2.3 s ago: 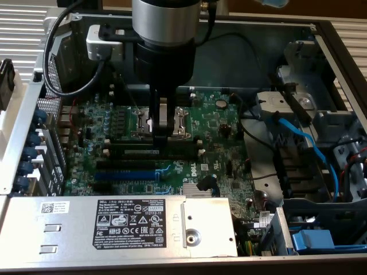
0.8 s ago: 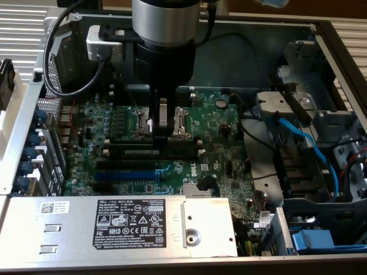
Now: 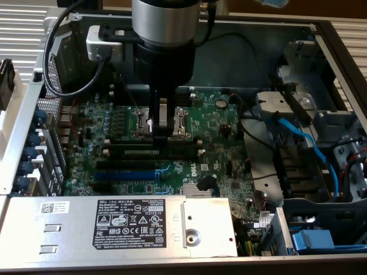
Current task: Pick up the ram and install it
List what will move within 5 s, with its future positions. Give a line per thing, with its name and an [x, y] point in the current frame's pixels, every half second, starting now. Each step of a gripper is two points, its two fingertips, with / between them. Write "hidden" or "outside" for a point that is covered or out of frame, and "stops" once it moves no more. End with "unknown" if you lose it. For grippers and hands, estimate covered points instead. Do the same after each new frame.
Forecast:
gripper: [159, 150]/[159, 150] [158, 150]/[158, 150] [158, 150]/[158, 150] [158, 150]/[158, 150] [158, 150]/[158, 151] [158, 151]/[158, 151] [158, 151]/[158, 151] [158, 150]/[158, 150] [158, 146]/[158, 147] [158, 143]/[158, 143] [158, 140]/[158, 140]

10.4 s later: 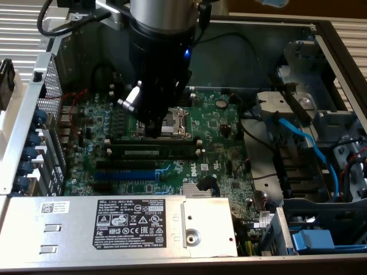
gripper: [152, 139]/[152, 139] [151, 139]/[151, 139] [151, 139]/[151, 139] [151, 138]/[150, 138] [150, 138]/[150, 138] [150, 138]/[150, 138] [150, 140]/[150, 140] [150, 141]/[150, 141] [151, 140]/[151, 140] [152, 142]/[152, 142] [160, 142]/[160, 142]

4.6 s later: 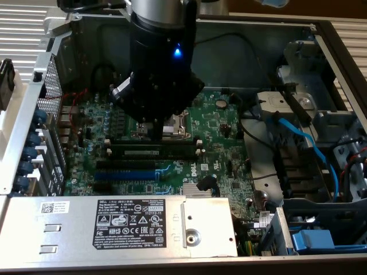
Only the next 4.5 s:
gripper: [154, 142]/[153, 142] [161, 142]/[161, 142] [165, 142]/[165, 142] [167, 142]/[167, 142] [167, 142]/[167, 142] [167, 142]/[167, 142] stops

